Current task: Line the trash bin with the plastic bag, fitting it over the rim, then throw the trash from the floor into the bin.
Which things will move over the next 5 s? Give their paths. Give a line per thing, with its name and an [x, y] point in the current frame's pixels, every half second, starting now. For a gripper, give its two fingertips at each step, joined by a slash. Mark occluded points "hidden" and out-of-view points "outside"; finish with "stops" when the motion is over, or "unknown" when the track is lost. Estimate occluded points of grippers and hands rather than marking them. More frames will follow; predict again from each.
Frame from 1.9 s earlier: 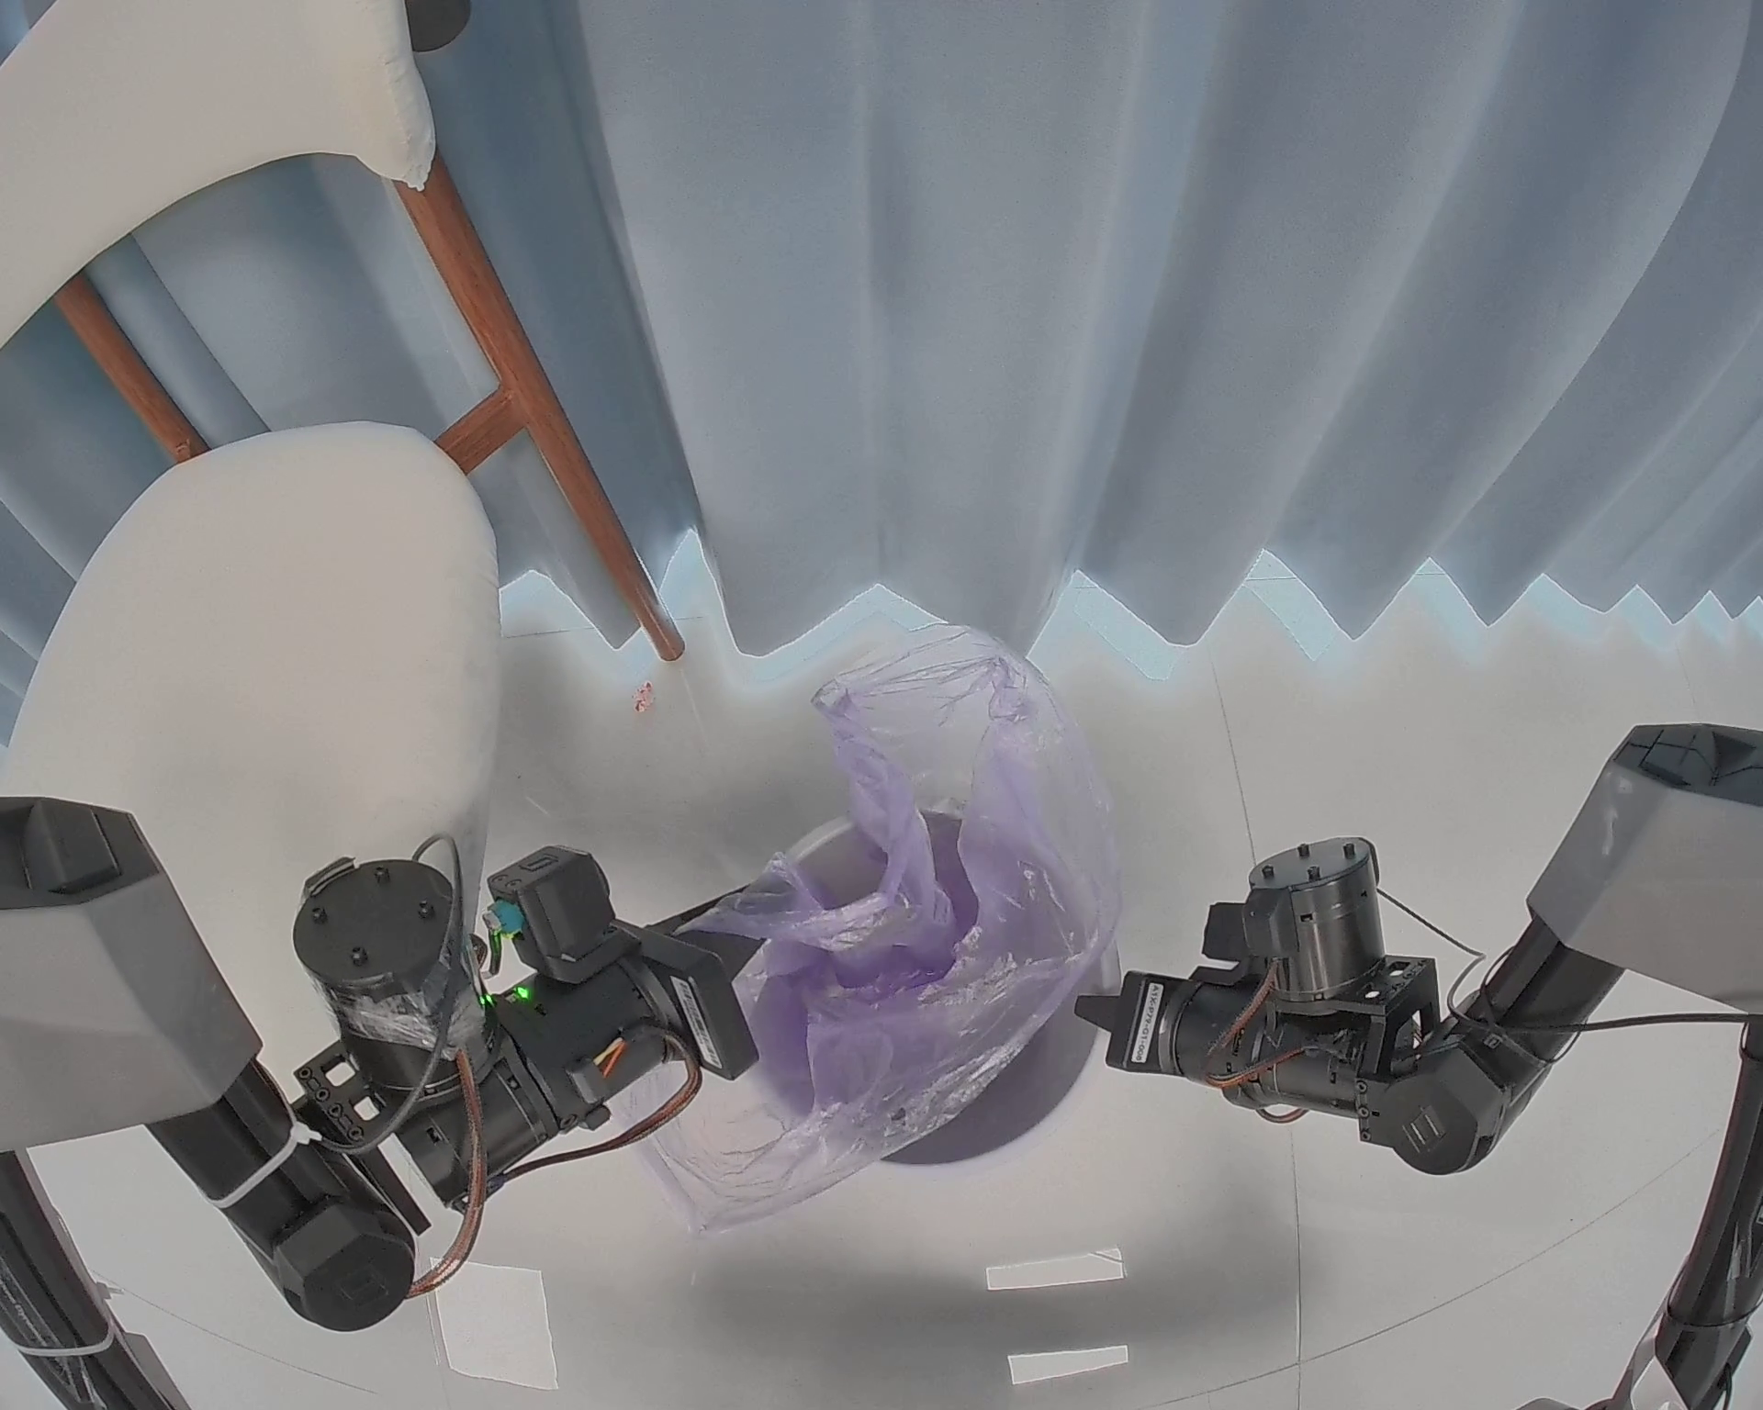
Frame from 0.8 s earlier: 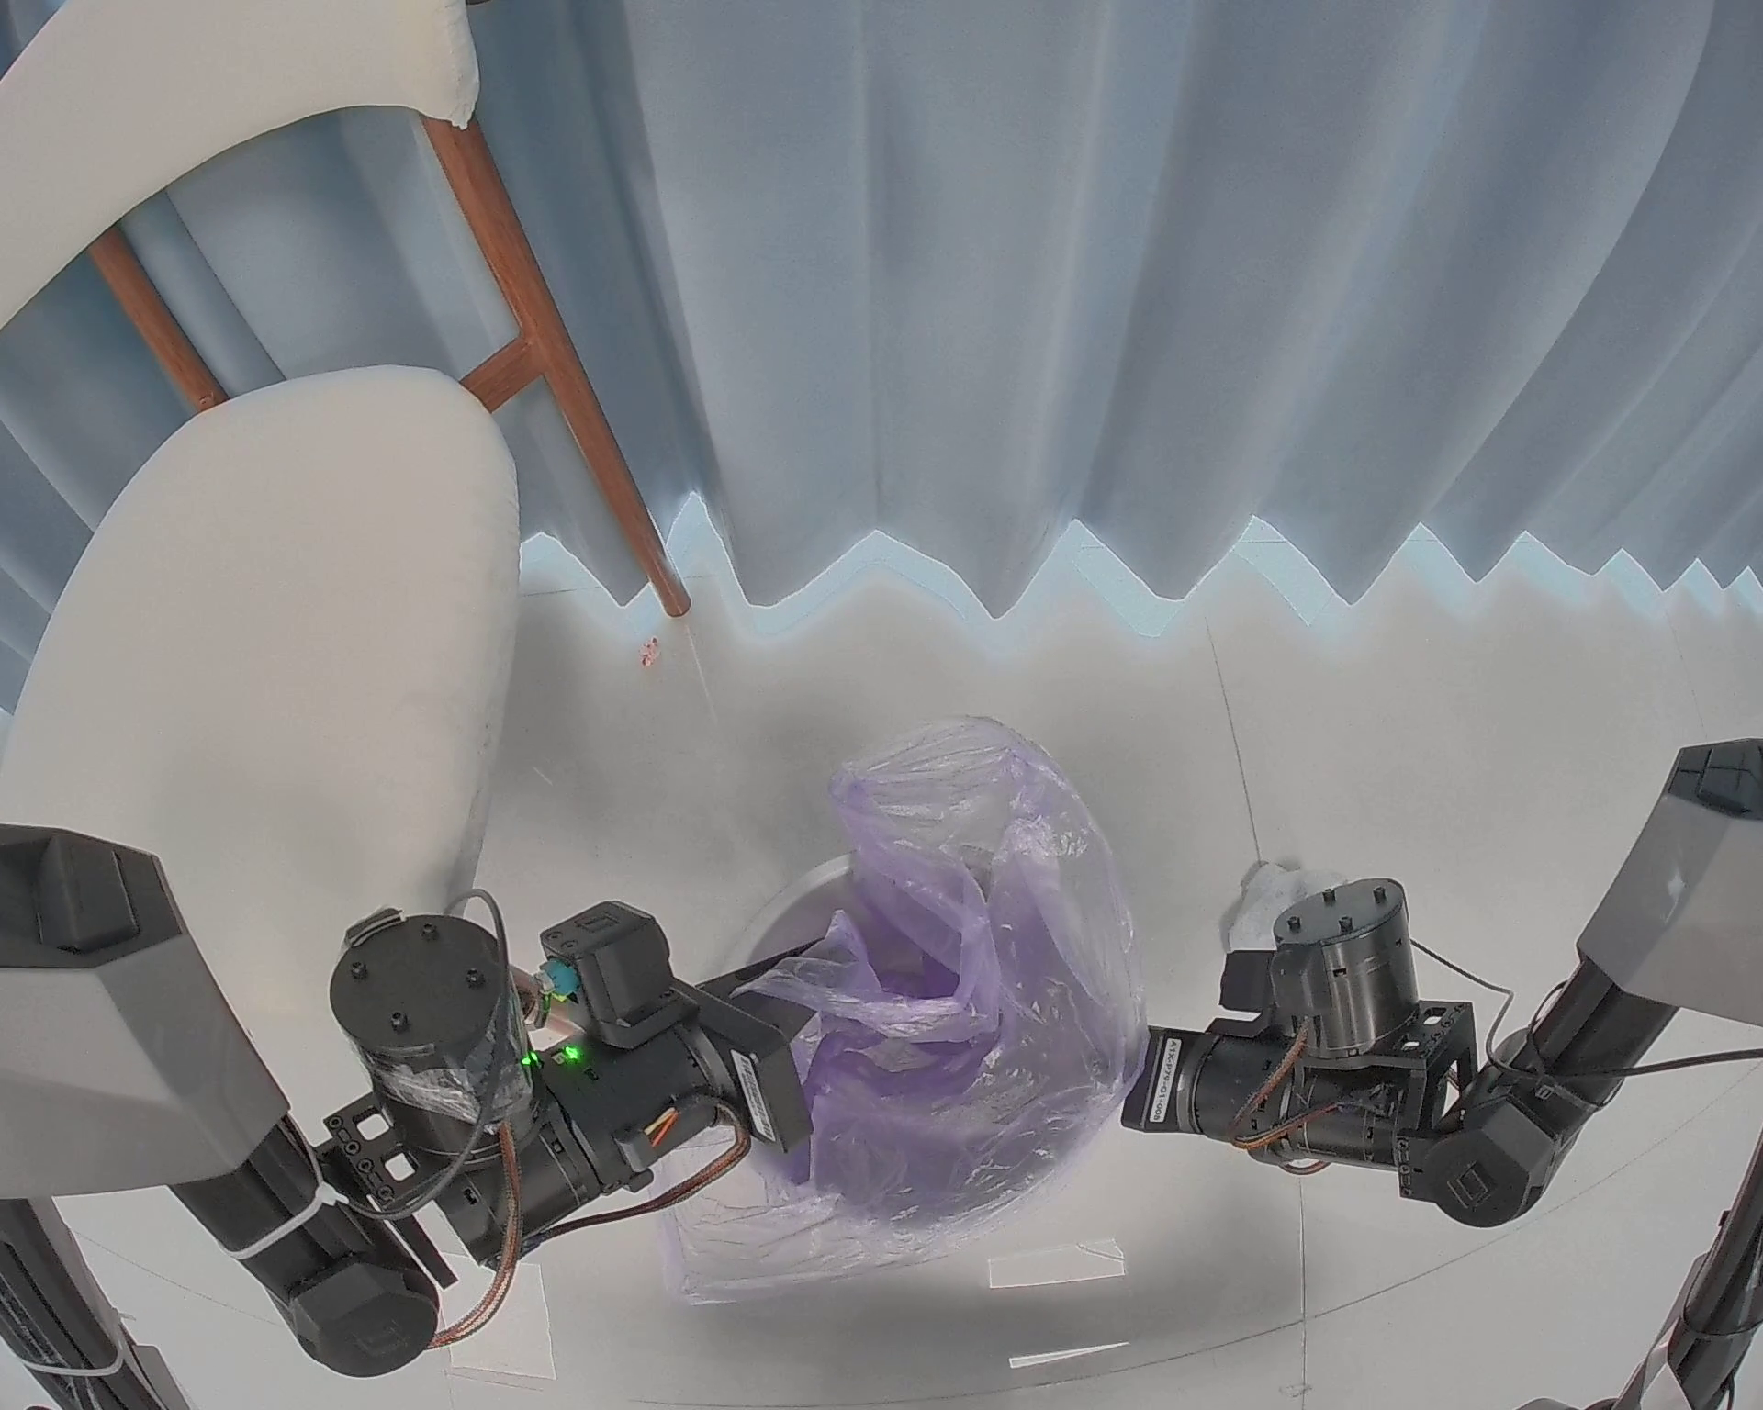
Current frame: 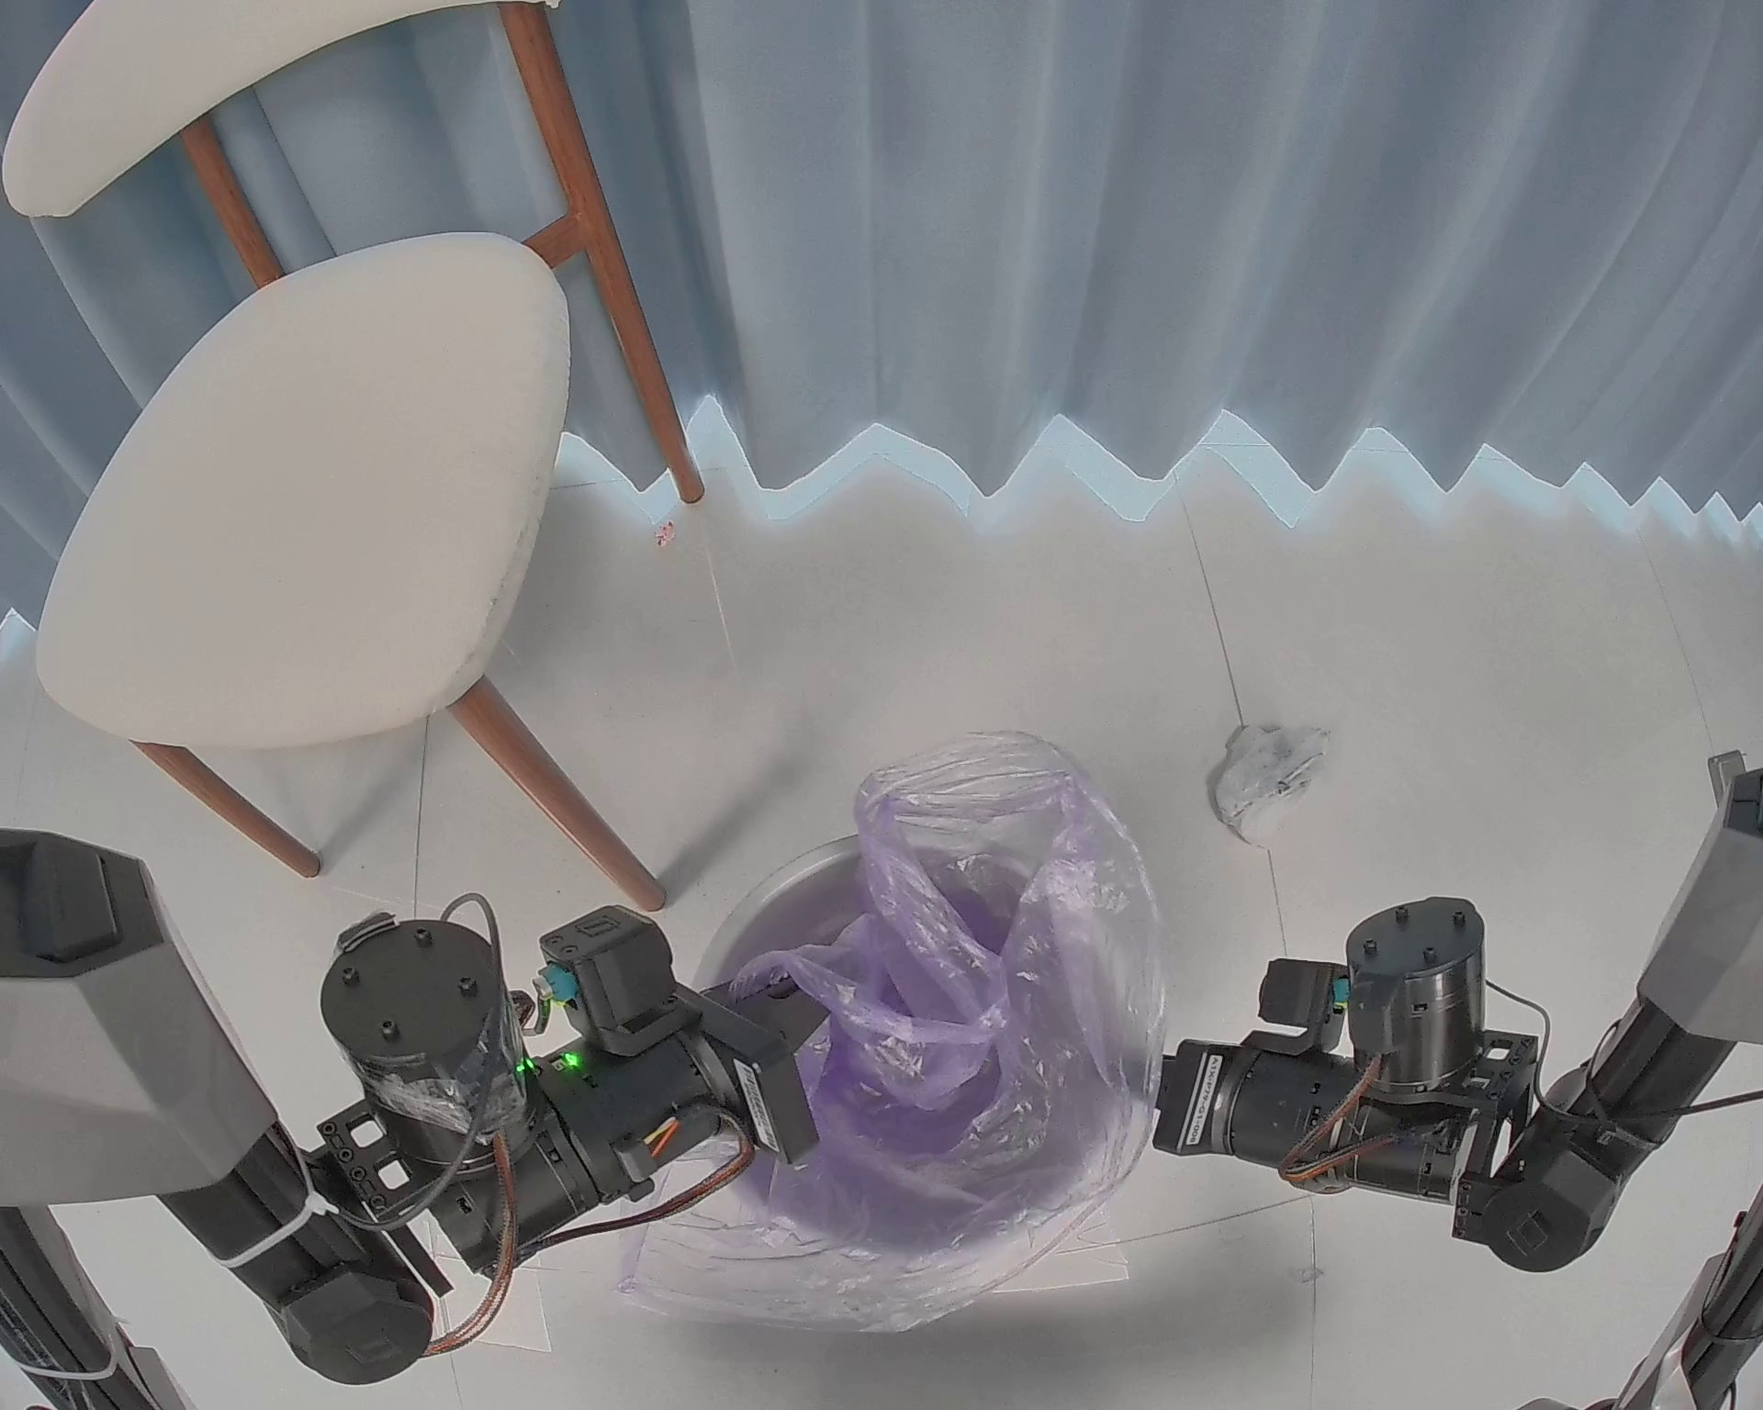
purple plastic bag: [923, 1052] [943, 1105] [952, 1131] [946, 1157] [944, 1162] [952, 1162] [956, 1158] [954, 1148] [953, 1137] [966, 1108] [974, 1093]
round trash bin: [917, 1049] [922, 1091] [923, 1097] [934, 1133] [944, 1154] [953, 1168] [954, 1167] [956, 1166] [959, 1165] [959, 1099] [967, 1076]
robot's left gripper: [850, 954]/[857, 957] [853, 980]/[861, 983] [859, 1030]/[866, 1033] [858, 1051]/[865, 1054] [854, 1050]/[861, 1052] [858, 1054]/[865, 1057] [863, 1056]/[870, 1059] [869, 1051]/[876, 1054] [874, 1008]/[881, 1011] [875, 1002]/[883, 1005] [859, 946]/[866, 948]
robot's right gripper: [1100, 1068]/[1116, 1069] [1106, 1118]/[1121, 1119] [1088, 1111]/[1102, 1110] [1107, 1143]/[1122, 1141] [1103, 1168]/[1124, 1165] [1073, 1193]/[1177, 1174] [1105, 1164]/[1208, 1143] [1144, 1143]/[1248, 1128] [1163, 1093]/[1269, 1085] [1146, 1099]/[1251, 1086] [1145, 1102]/[1250, 1087]

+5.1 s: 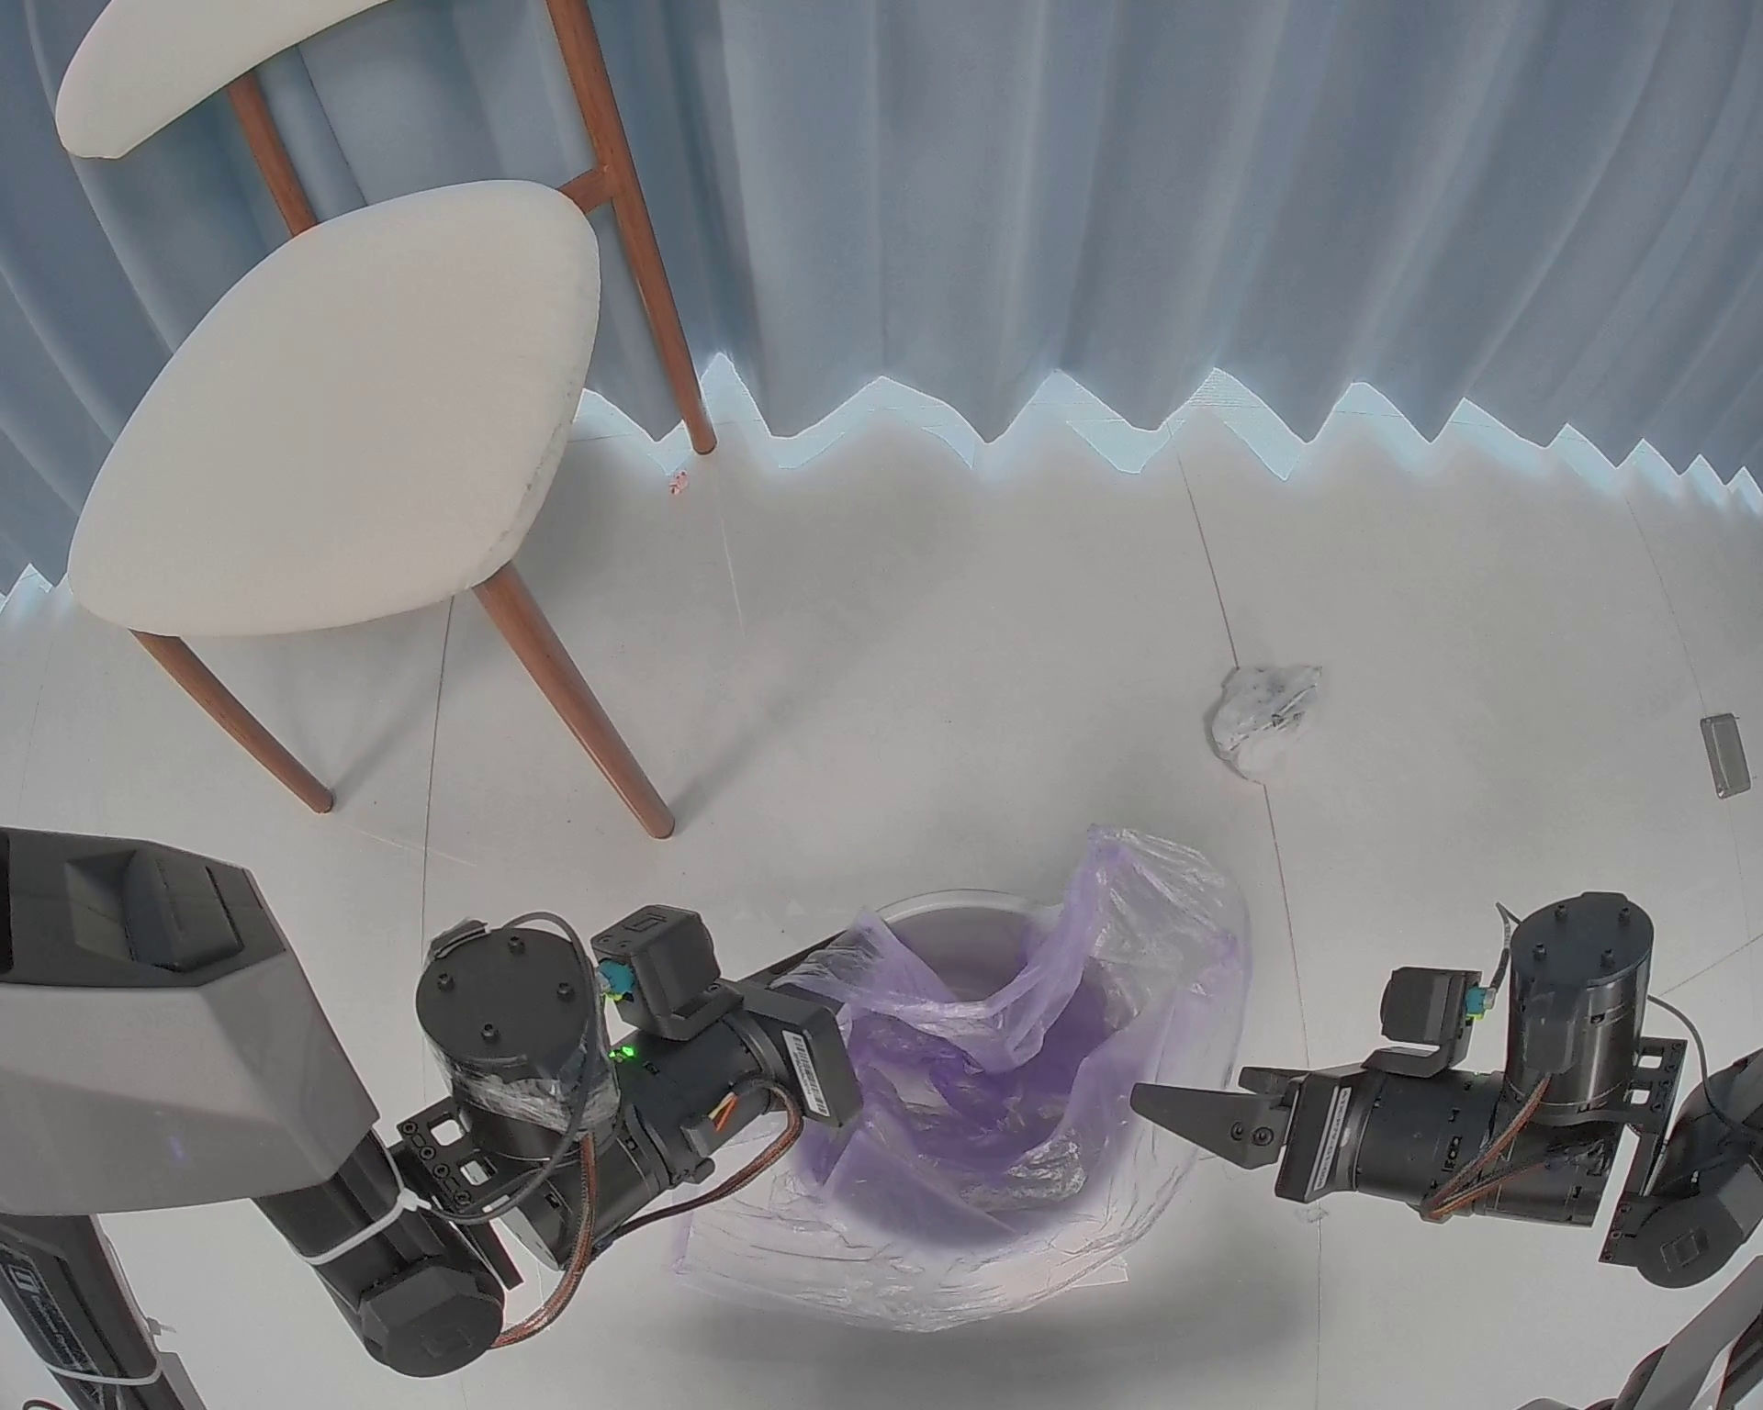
purple plastic bag: [975, 1090] [934, 1101] [892, 1112] [869, 1118] [863, 1116] [858, 1114] [856, 1114] [859, 1120] [859, 1124] [843, 1140] [849, 1157]
round trash bin: [970, 1074] [916, 1084] [863, 1093] [849, 1096] stops
robot's left gripper: [861, 941]/[868, 942] [848, 931]/[856, 932] [798, 900]/[805, 901] [727, 885]/[735, 886] [679, 864]/[686, 865] [676, 867]/[684, 868] [678, 869]/[685, 870] [682, 874]/[689, 875] [711, 911]/[719, 913] [680, 932]/[686, 931] [747, 1022]/[753, 1021]
robot's right gripper: [1144, 1101]/[1249, 1086] [1086, 1134]/[1187, 1139] [1065, 1197]/[1175, 1195] [1044, 1246]/[1159, 1240] [1007, 1219]/[1125, 1233] [1079, 1053]/[1179, 1098] [1172, 1089]/[1281, 1086] [1107, 1103]/[1221, 1088] [1128, 1035]/[1136, 1035] [1112, 1054]/[1117, 1054] [1044, 1079]/[1049, 1079]

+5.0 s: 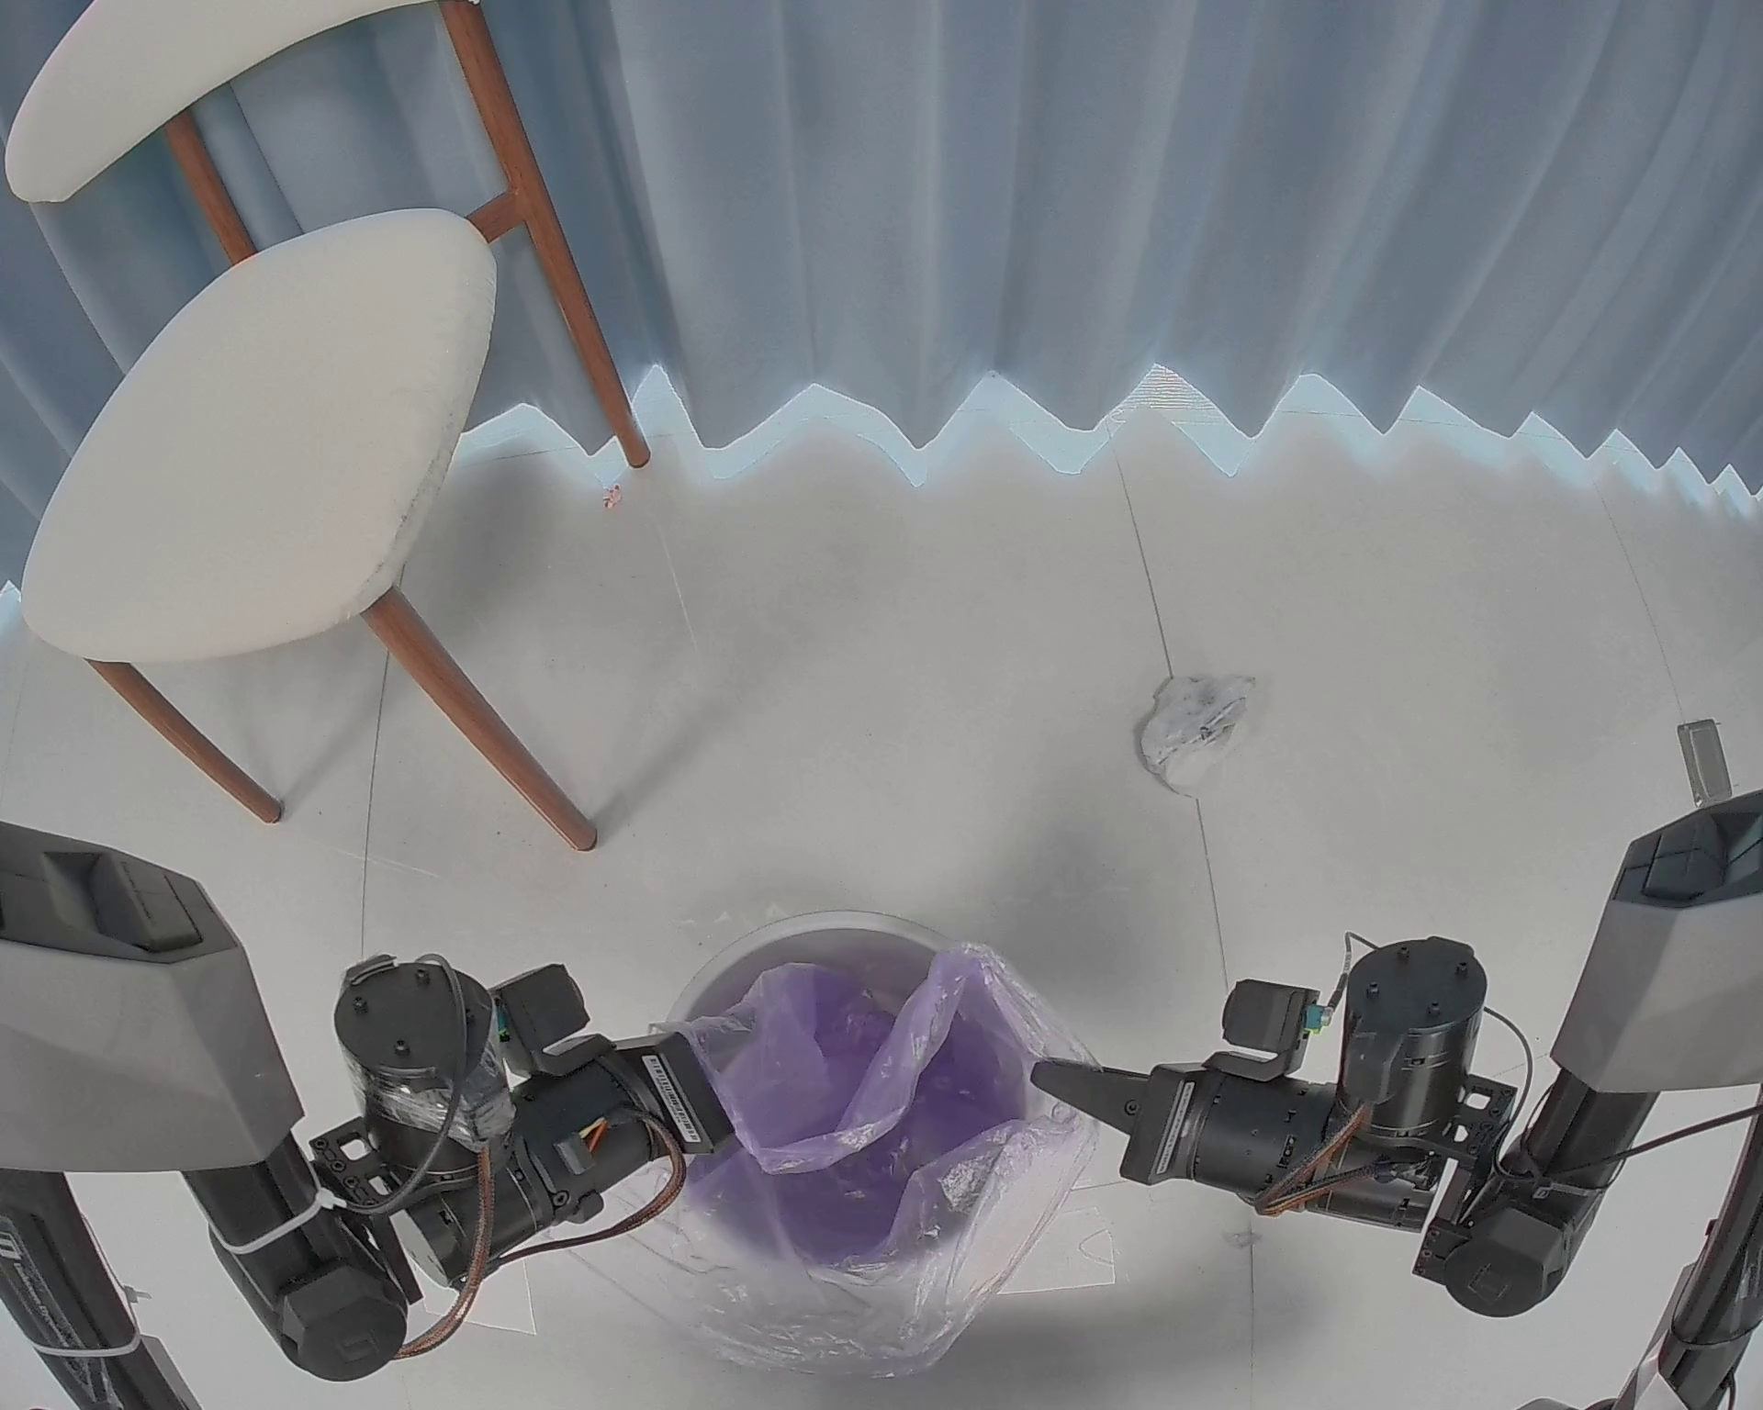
purple plastic bag: [849, 1157] [837, 1107] [840, 1049] [843, 991] [847, 1014] [851, 1036] [845, 1060] [823, 1088] stops
robot's left gripper: [747, 1022]/[753, 1021] [666, 958]/[671, 955] [627, 909]/[631, 906] [610, 926]/[613, 923] [598, 1034]/[602, 1031] [586, 1063]/[591, 1060] [548, 1086]/[623, 1034] [514, 1025]/[584, 971] [563, 974]/[654, 1028] [600, 1008]/[707, 1071] [609, 1011]/[721, 1068]
robot's right gripper: [1044, 1079]/[1049, 1079] [1049, 1000]/[1054, 1001] [1112, 870]/[1117, 872] [1126, 879]/[1130, 881] [1135, 984]/[1140, 985] [1122, 1038]/[1131, 1039] [1104, 997]/[1178, 1028] [1123, 1057]/[1185, 1086] [1151, 1049]/[1203, 1072] [1167, 1042]/[1213, 1062] [1178, 1046]/[1222, 1065]

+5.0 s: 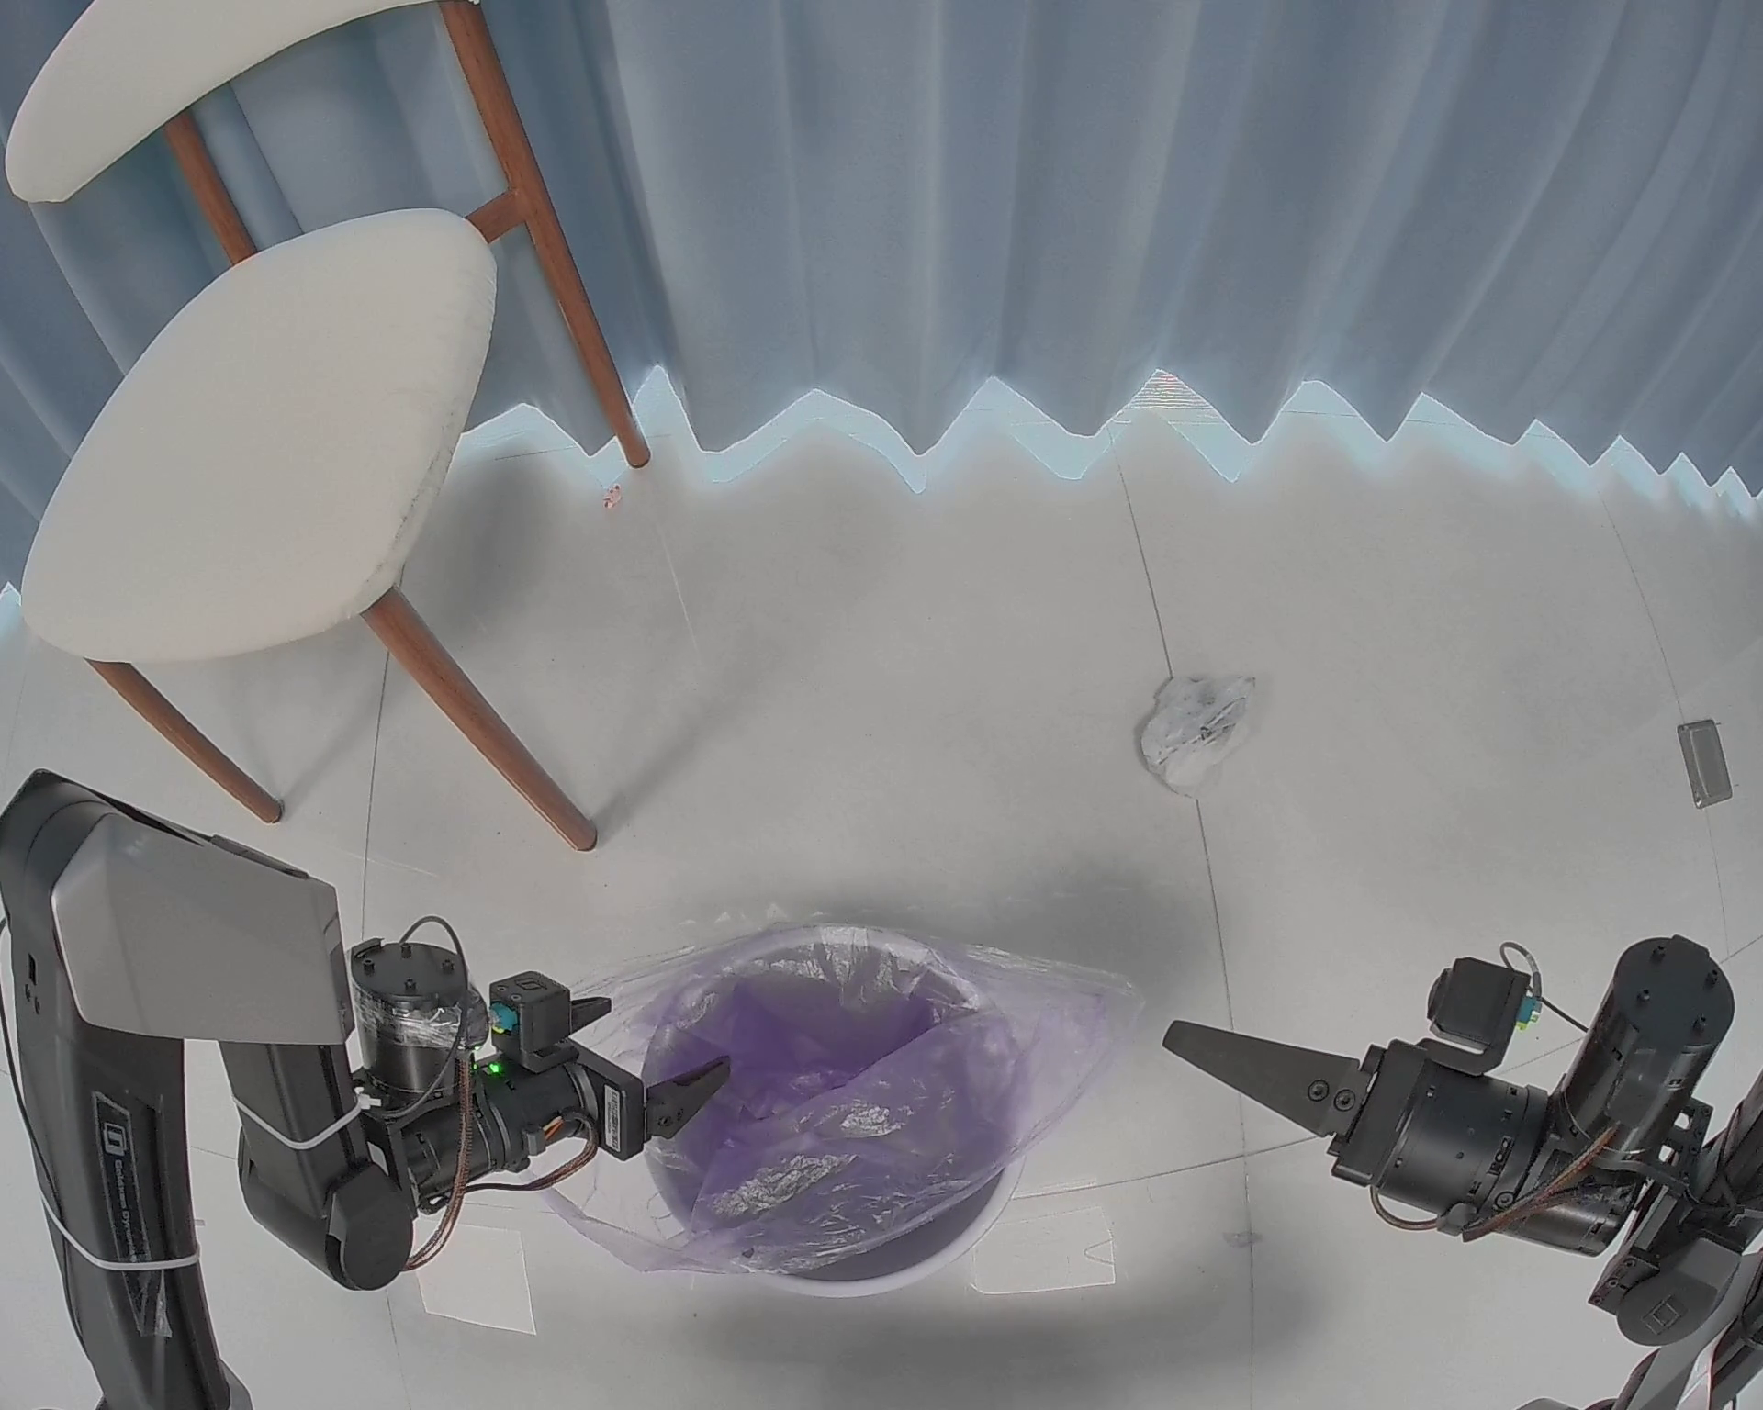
purple plastic bag: [824, 1093] [824, 1088] [793, 993] [763, 898] [730, 846] [714, 827] [716, 854] stops
round trash bin: [835, 1110] [835, 1110] [797, 1020] [760, 931] [731, 879] [728, 861] [741, 870] stops
robot's left gripper: [609, 1011]/[721, 1068] [640, 1047]/[696, 1075] [638, 1027]/[652, 1028] [597, 921]/[610, 916] [577, 876]/[587, 867] [556, 913]/[606, 872] [538, 911]/[628, 841] [501, 810]/[594, 734] [453, 746]/[558, 741] [364, 747]/[490, 791] [344, 730]/[467, 773]
robot's right gripper: [1178, 1046]/[1222, 1065] [1178, 1049]/[1222, 1067] [1177, 1050]/[1221, 1068] [1176, 1048]/[1221, 1067] [1171, 1049]/[1217, 1067] [1168, 1055]/[1217, 1068] [1168, 1060]/[1218, 1071] [1164, 1071]/[1216, 1078] [1129, 1116]/[1188, 1114] [1036, 1113]/[1118, 1119] [931, 1085]/[1025, 1096]

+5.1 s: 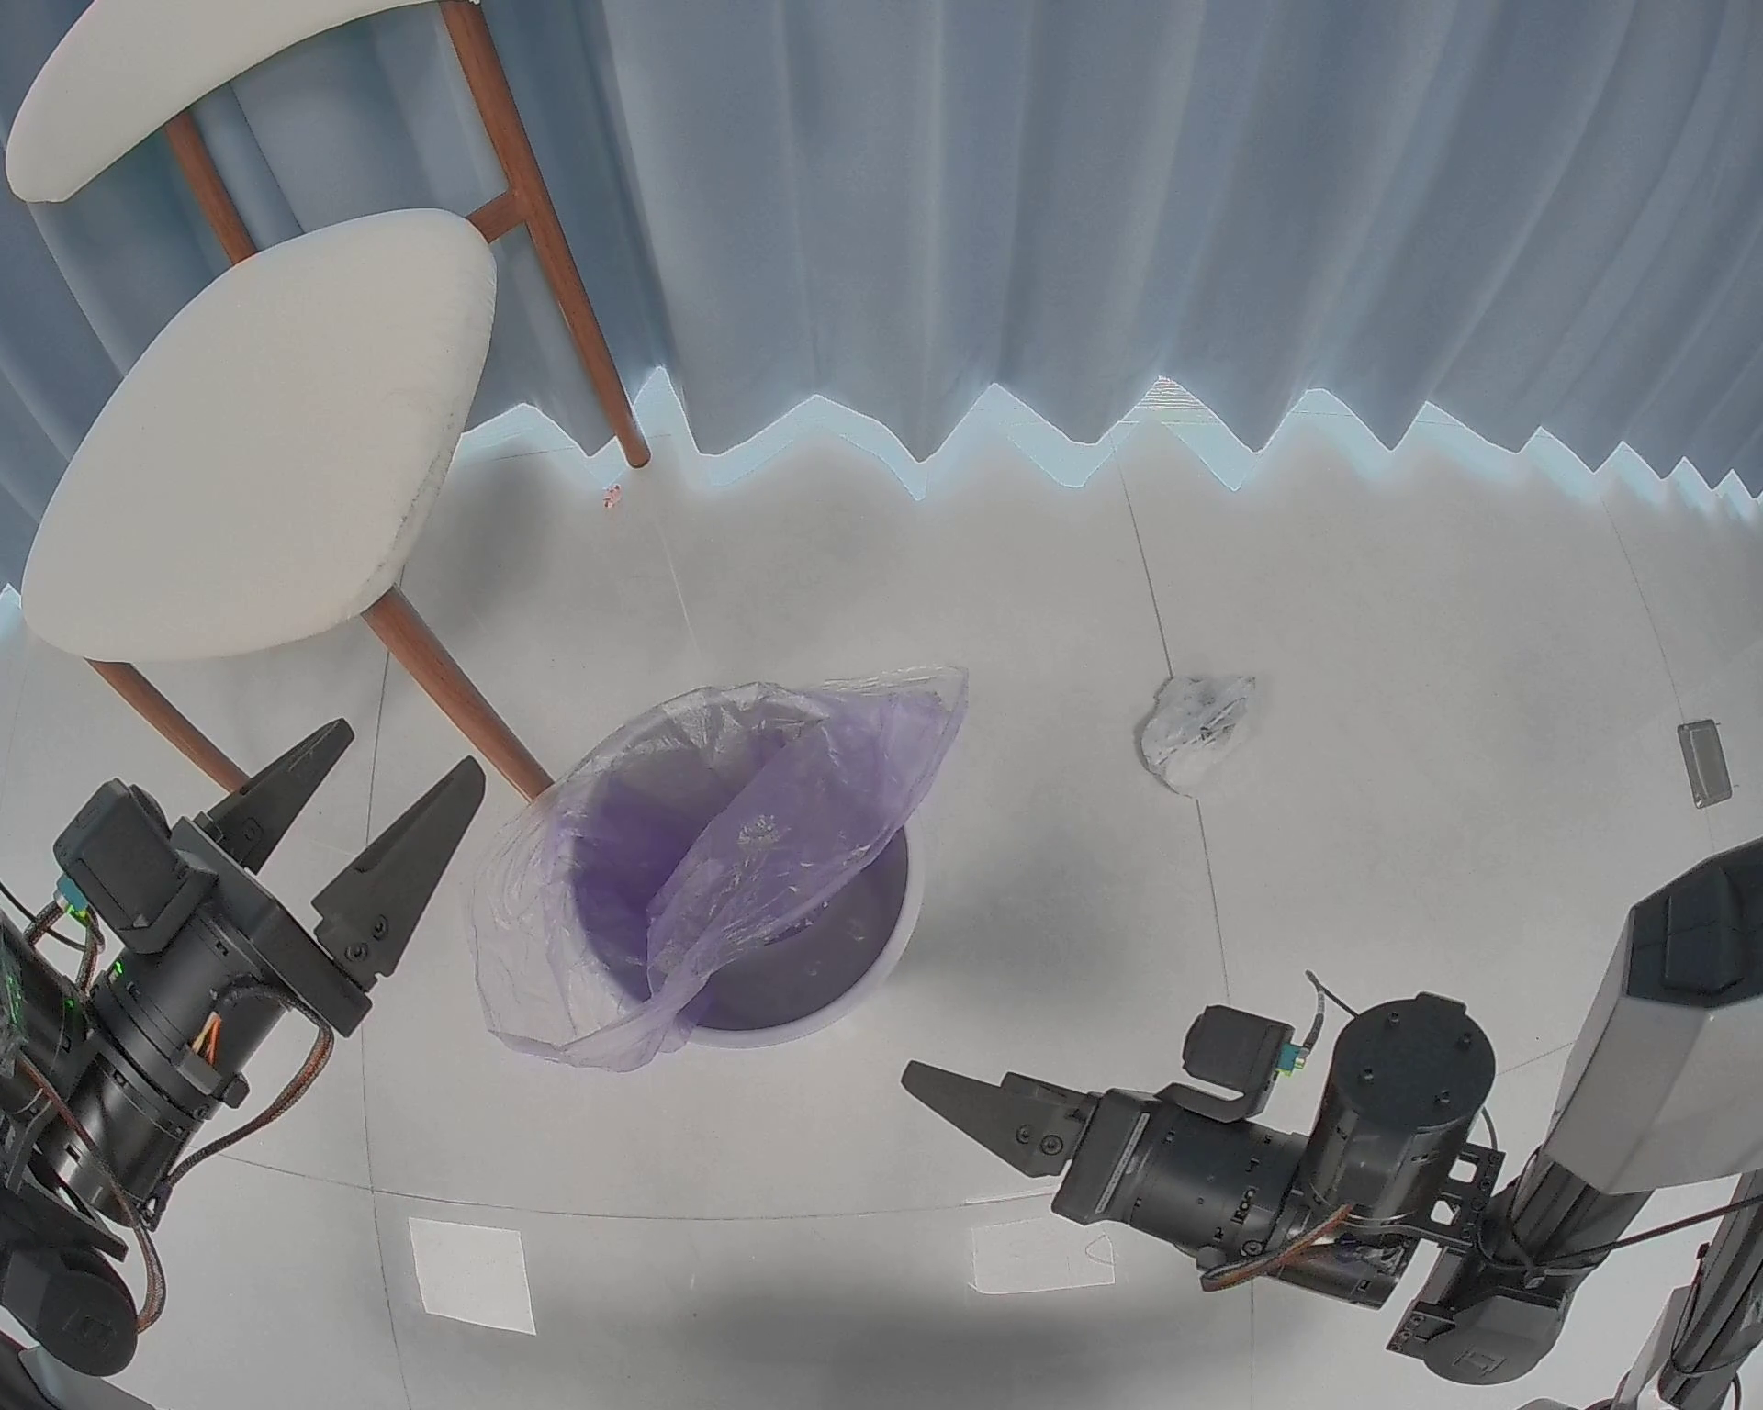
purple plastic bag: [716, 854] [716, 854] [716, 854] [716, 854] [716, 854] [718, 860] [724, 874] [732, 890] [739, 906] stops
robot's left gripper: [346, 734]/[469, 777] [350, 754]/[476, 804] [352, 764]/[479, 819] [362, 786]/[492, 849] [364, 787]/[495, 852] [364, 788]/[496, 854] [373, 800]/[505, 870] [374, 814]/[508, 890] [380, 827]/[516, 908] [405, 866]/[539, 942] [487, 1034]/[610, 1063]
robot's right gripper: [917, 1079]/[1012, 1091] [832, 1023]/[932, 1042] [768, 969]/[869, 994] [735, 945]/[839, 972] [704, 895]/[810, 930] [777, 888]/[783, 890] [817, 960]/[822, 961] [842, 1081]/[848, 1082] [858, 1136]/[864, 1136] [877, 1150]/[883, 1150] [890, 1122]/[896, 1122]

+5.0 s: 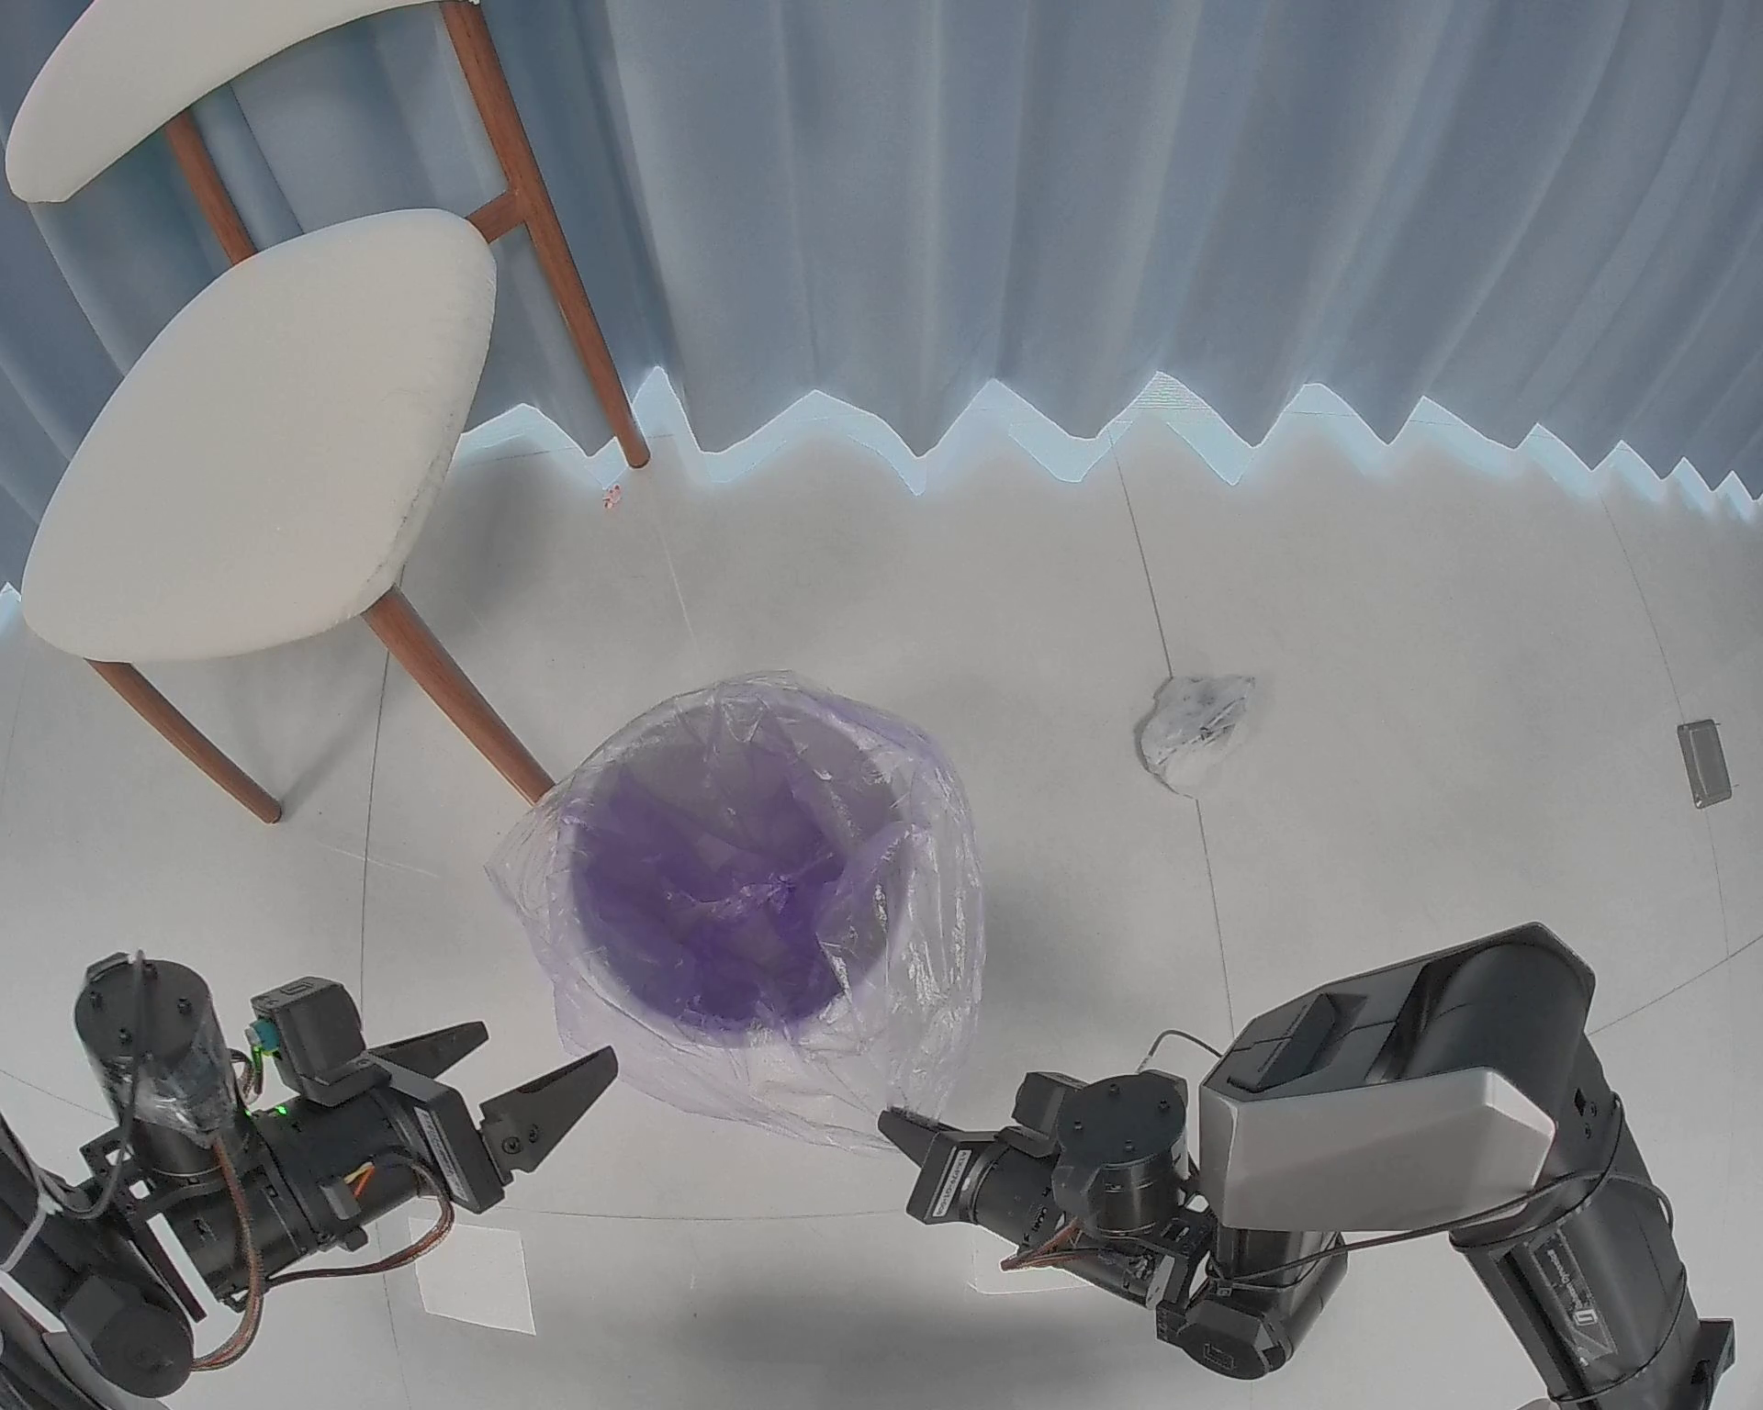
robot's left gripper: [487, 1034]/[610, 1063] [507, 1072]/[619, 1071] [541, 1067]/[631, 1032] [576, 1046]/[580, 1044] [582, 1087]/[586, 1085] [579, 1113]/[594, 1107] [494, 1101]/[599, 1102] [460, 963]/[571, 987] [472, 898]/[582, 972] [423, 897]/[555, 1052] [341, 945]/[467, 1128]
robot's right gripper: [890, 1122]/[896, 1122] [889, 1123]/[895, 1123] [889, 1125]/[895, 1125] [890, 1125]/[896, 1125] [901, 1091]/[907, 1092] [899, 1086]/[930, 1089] [883, 1173]/[991, 1158] [931, 1100]/[1038, 1078] [992, 947]/[1094, 947] [966, 831]/[1070, 849] [950, 799]/[1058, 806]

